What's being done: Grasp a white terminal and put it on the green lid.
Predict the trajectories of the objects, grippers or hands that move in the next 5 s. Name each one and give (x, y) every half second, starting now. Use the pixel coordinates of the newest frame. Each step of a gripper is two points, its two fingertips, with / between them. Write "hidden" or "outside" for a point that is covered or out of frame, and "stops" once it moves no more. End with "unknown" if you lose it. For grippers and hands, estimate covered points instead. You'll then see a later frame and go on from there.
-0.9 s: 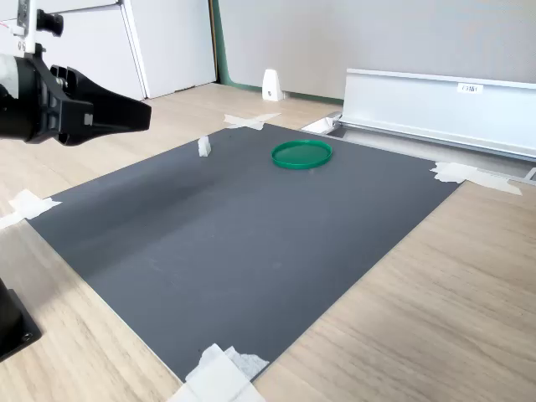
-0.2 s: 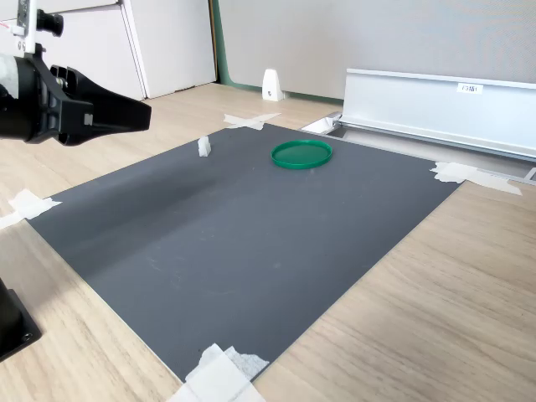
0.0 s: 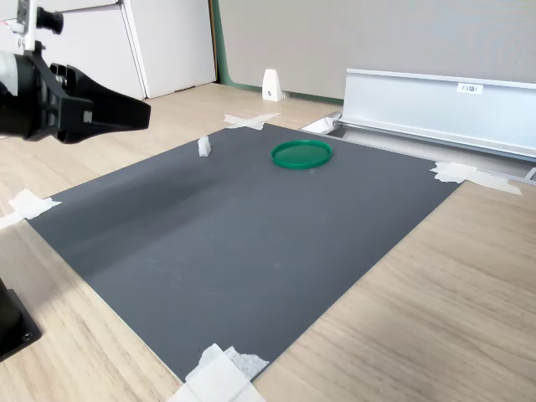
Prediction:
gripper: (141, 116)/(141, 116) (163, 48)/(163, 48) (167, 9)/(167, 9) (162, 30)/(175, 29) (144, 33)/(197, 31) (153, 66)/(201, 66) (168, 103)/(214, 100) (174, 132)/(218, 130) (178, 143)/(220, 142) (191, 139)/(233, 136) (180, 141)/(222, 140)

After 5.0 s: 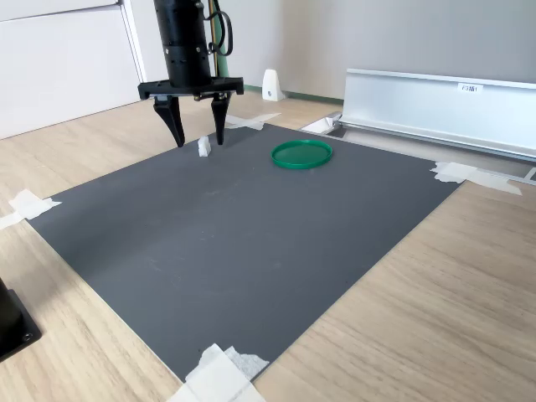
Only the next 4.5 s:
white terminal block: (204, 147) (204, 147) (200, 137) (252, 129) (303, 121) (299, 148) stops
gripper: (180, 141)/(222, 140) (188, 146)/(216, 145) (199, 134)/(205, 134) (278, 50)/(285, 49) (301, 121)/(308, 121) (295, 147)/(303, 147) (272, 126)/(324, 121) outside outside outside

